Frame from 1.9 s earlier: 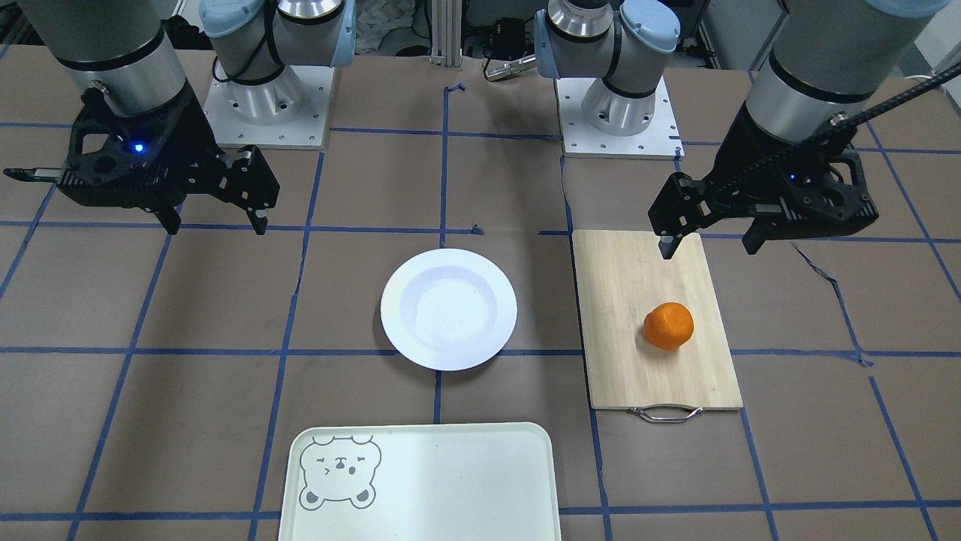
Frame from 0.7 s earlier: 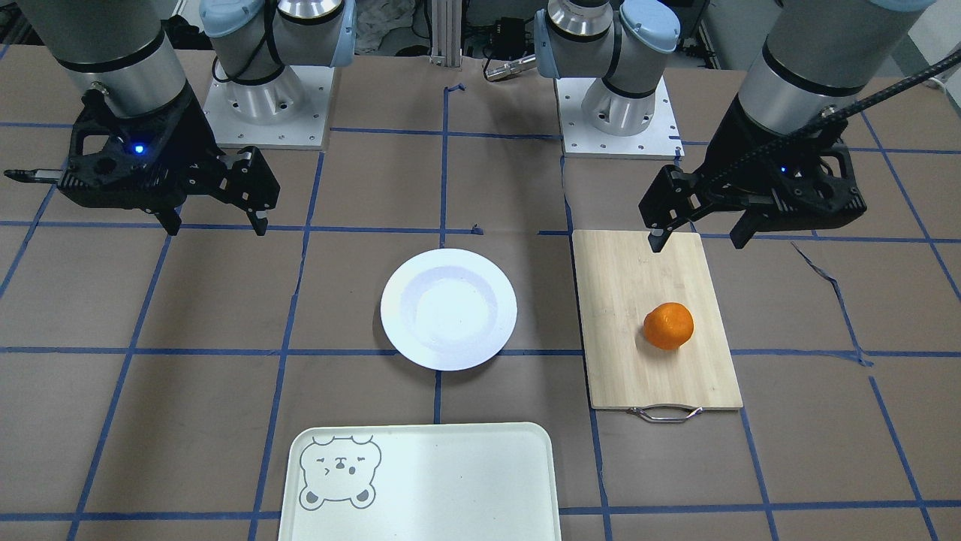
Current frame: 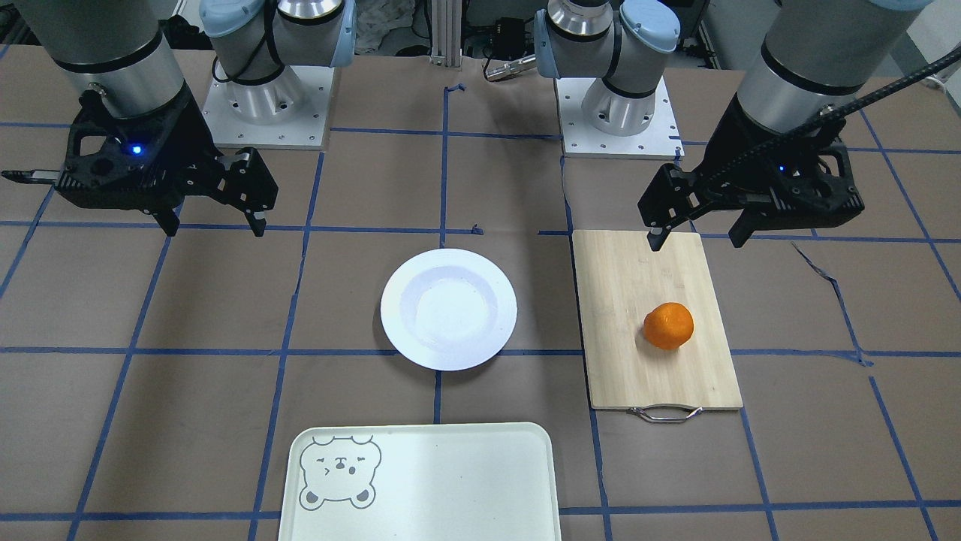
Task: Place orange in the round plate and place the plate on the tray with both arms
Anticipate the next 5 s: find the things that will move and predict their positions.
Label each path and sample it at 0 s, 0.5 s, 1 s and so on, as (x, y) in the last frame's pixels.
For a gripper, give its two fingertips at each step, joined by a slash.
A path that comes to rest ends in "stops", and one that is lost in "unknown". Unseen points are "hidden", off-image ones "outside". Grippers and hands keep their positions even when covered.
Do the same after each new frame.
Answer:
orange: (668, 326) (668, 326) (668, 326) (668, 326) (668, 326) (668, 326) (667, 326) (657, 331) (640, 339) (591, 334) (528, 324)
robot's left gripper: (729, 240)/(655, 245) (730, 240)/(657, 245) (737, 260)/(667, 268) (736, 285)/(676, 297) (721, 299)/(670, 315) (705, 316)/(660, 335) (694, 313)/(653, 337) (676, 319)/(649, 341) (674, 325)/(649, 352) (569, 325)/(542, 354) (496, 300)/(466, 326)

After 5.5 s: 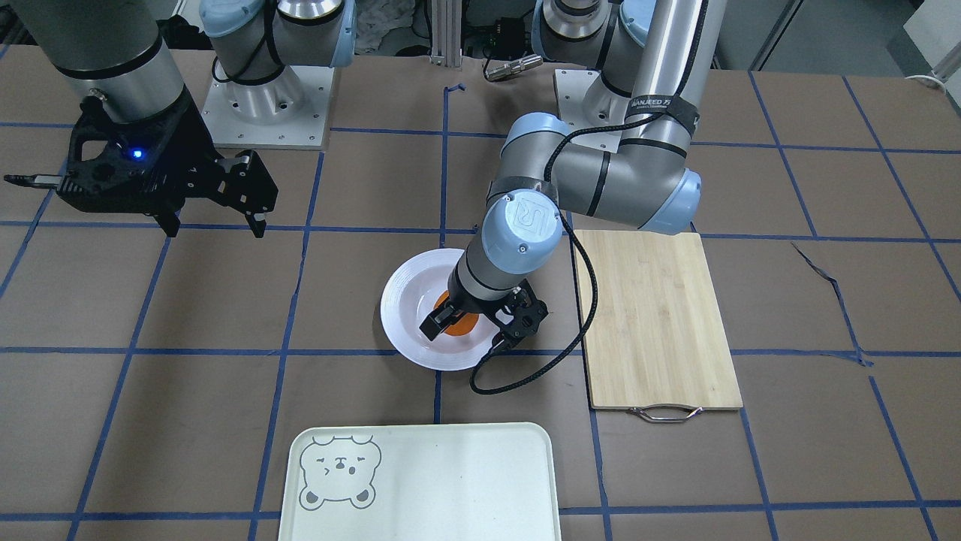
orange: (458, 313) (459, 312) (459, 311) (459, 311) (459, 311) (460, 311) (462, 312) (465, 316) (467, 324) (467, 357) (464, 425)
white round plate: (449, 310) (449, 310) (449, 310) (449, 310) (449, 310) (450, 310) (453, 310) (454, 312) (453, 319) (449, 350) (443, 414)
robot's left gripper: (472, 298)/(438, 328) (517, 323)/(468, 348) (637, 345)/(577, 361) (709, 327)/(651, 349) (736, 301)/(675, 325) (748, 282)/(683, 303) (752, 281)/(683, 296) (756, 275)/(685, 291) (756, 274)/(685, 289) (746, 274)/(677, 289) (747, 274)/(678, 289)
robot's right gripper: (259, 232)/(179, 231) (259, 240)/(180, 240) (311, 292)/(250, 293) (380, 314)/(330, 315) (415, 313)/(368, 316) (423, 306)/(378, 311) (423, 305)/(391, 308) (422, 304)/(403, 306) (417, 307)/(411, 308) (407, 331)/(404, 331) (401, 425)/(398, 424)

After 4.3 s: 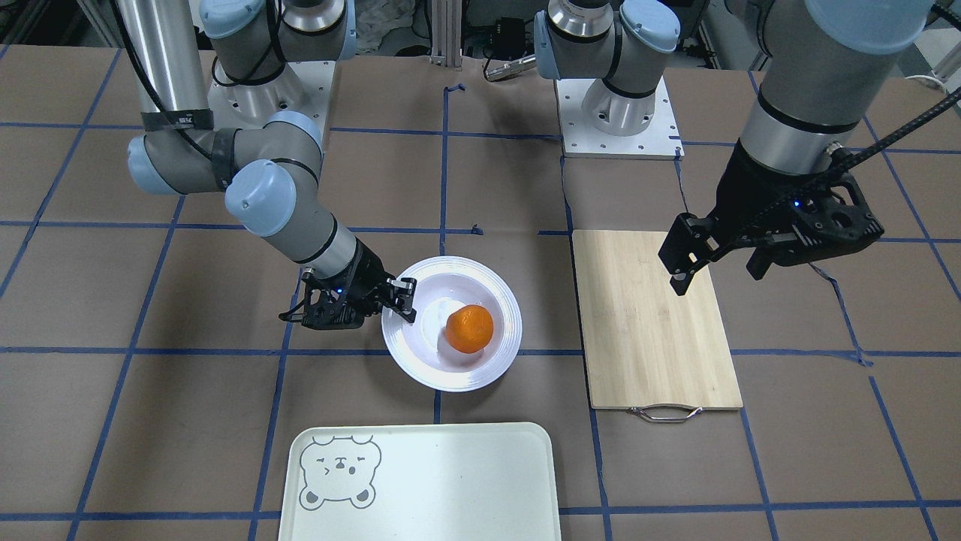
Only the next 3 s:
orange: (468, 329) (464, 398) (465, 463) (467, 527) stops
white round plate: (452, 323) (444, 389) (444, 448) (444, 505) stops
robot's left gripper: (749, 274)/(680, 289) (746, 274)/(677, 289) (748, 272)/(678, 287) (746, 258)/(675, 271) (706, 251)/(635, 253) (702, 238)/(631, 239) (701, 236)/(630, 237)
robot's right gripper: (414, 318)/(410, 319) (402, 371)/(399, 371) (401, 489)/(398, 489) (398, 508)/(394, 507) (383, 517)/(338, 509) (299, 437)/(230, 431) (265, 242)/(185, 240)

